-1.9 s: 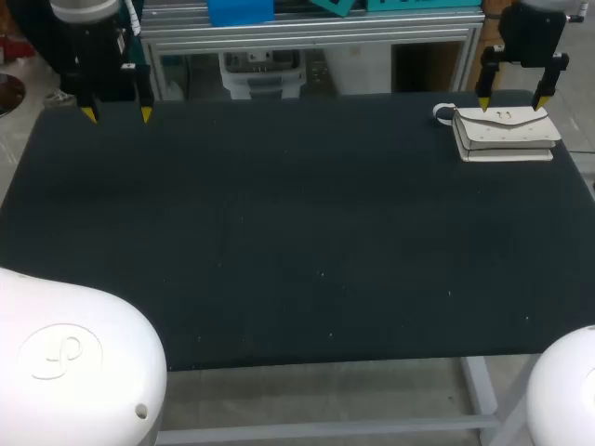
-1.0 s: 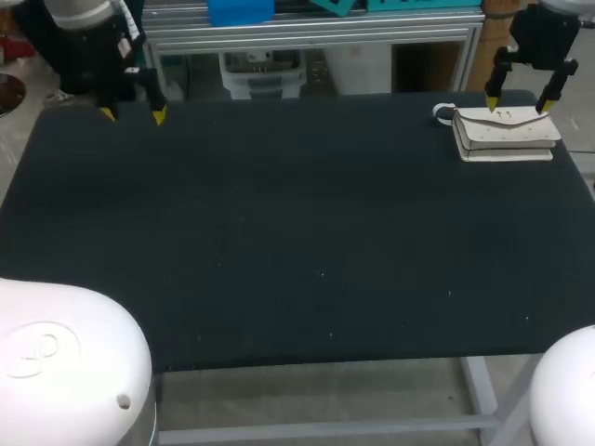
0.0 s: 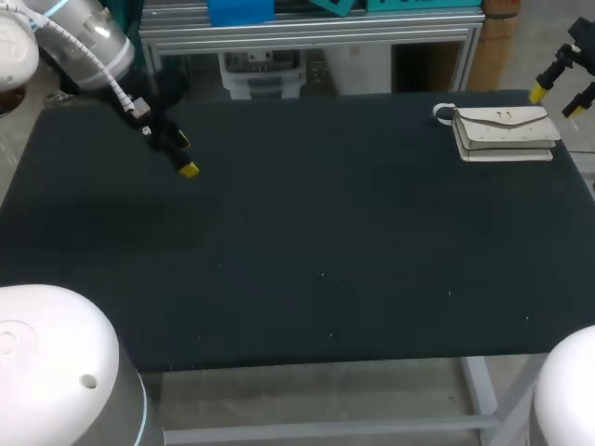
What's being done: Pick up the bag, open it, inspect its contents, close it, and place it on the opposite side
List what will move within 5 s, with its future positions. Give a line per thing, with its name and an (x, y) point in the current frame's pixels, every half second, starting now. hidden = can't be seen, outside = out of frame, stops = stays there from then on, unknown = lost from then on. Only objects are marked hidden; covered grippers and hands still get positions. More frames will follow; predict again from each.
white flap handbag: (506, 133) (506, 133) (506, 133) (506, 133) (504, 133) (501, 133) (483, 139) (460, 154) (444, 160) (425, 169) (397, 184)
robot's left gripper: (185, 154) (186, 149) (209, 166) (213, 171) (213, 170) (213, 170) (213, 170) (213, 170) (213, 170) (218, 187) (219, 189)
robot's right gripper: (554, 105) (558, 116) (561, 118) (569, 120) (559, 125) (553, 127) (536, 135) (508, 153) (507, 153) (477, 164) (449, 181)

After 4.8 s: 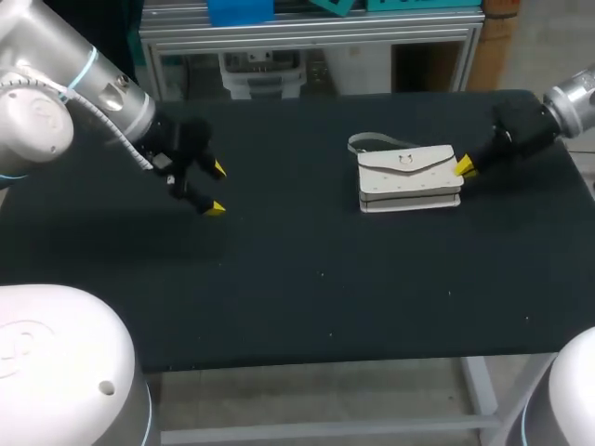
white flap handbag: (409, 178) (380, 194) (351, 209) (330, 222) (324, 228) stops
robot's left gripper: (218, 190) (219, 189) (219, 189) (219, 189) (219, 189) (219, 189) (219, 189) (219, 189) (226, 184) (247, 194) (256, 190)
robot's right gripper: (461, 173) (427, 193) (398, 204) (385, 217) (382, 224) (404, 207) (405, 200) (416, 188) (400, 187) (391, 202) (388, 209)

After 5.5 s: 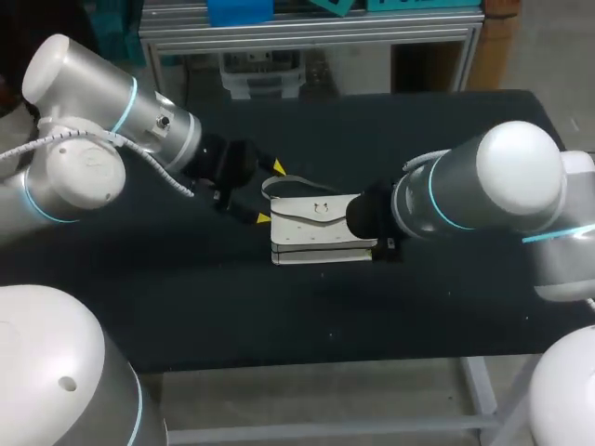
robot's left gripper: (271, 193) (283, 199) (284, 198) (282, 198) (287, 200) (293, 207) (296, 218) (300, 213) (303, 206) (294, 187) (296, 190)
robot's right gripper: (369, 222) (366, 223) (359, 226) (357, 228) (356, 235) stops

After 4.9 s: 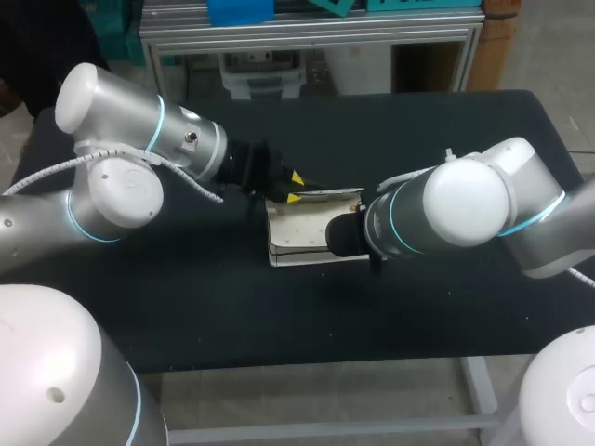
white flap handbag: (319, 227) (319, 227) (319, 226) (318, 221) (316, 214) (315, 207) (314, 201) (313, 195) (315, 193) (318, 192) (322, 191)
robot's left gripper: (295, 188) (298, 200) (304, 189) (304, 188) (305, 180) (303, 164) (302, 153) (299, 148) (310, 149) (313, 149) (314, 144)
robot's right gripper: (355, 236) (355, 236) (355, 236) (355, 237) (352, 235) (360, 230) (371, 218) (378, 207) (371, 188) (359, 173) (352, 180)

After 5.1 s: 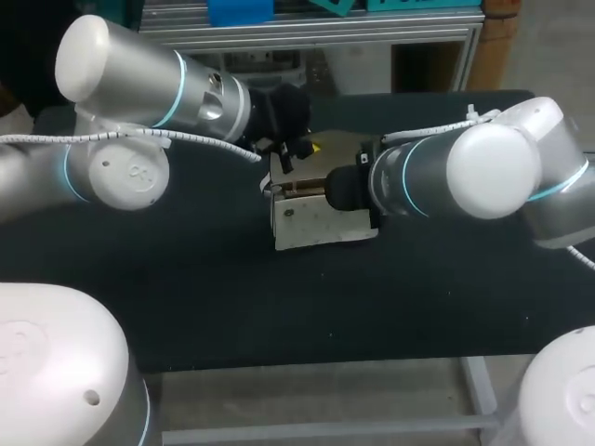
robot's left gripper: (314, 144) (316, 148) (315, 147) (313, 150) (315, 150) (313, 151) (310, 155) stops
robot's right gripper: (352, 184) (352, 177) (346, 178) (345, 187) (346, 188) (346, 190) (344, 196) stops

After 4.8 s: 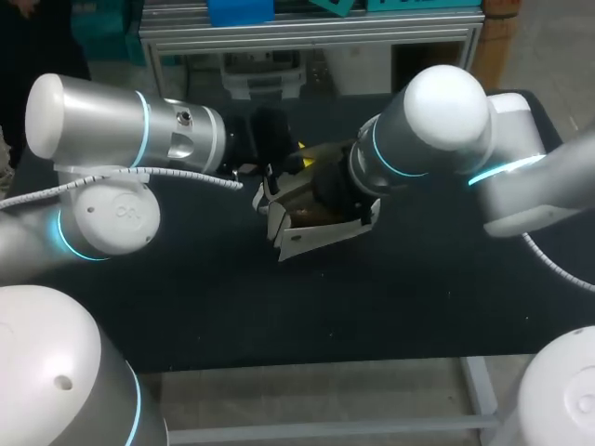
white flap handbag: (322, 197) (322, 197) (322, 197) (324, 195) (333, 193) (328, 206) (330, 210) (327, 211) (324, 210) (323, 214) (322, 219)
robot's left gripper: (307, 157) (307, 157) (307, 157) (306, 157) (309, 156) (310, 161) (308, 162) (308, 160) (310, 162) (305, 173) (306, 181)
robot's right gripper: (341, 195) (341, 194) (340, 193) (338, 187) (345, 178) (347, 176) (347, 174) (351, 176) (359, 196) (360, 217) (355, 244)

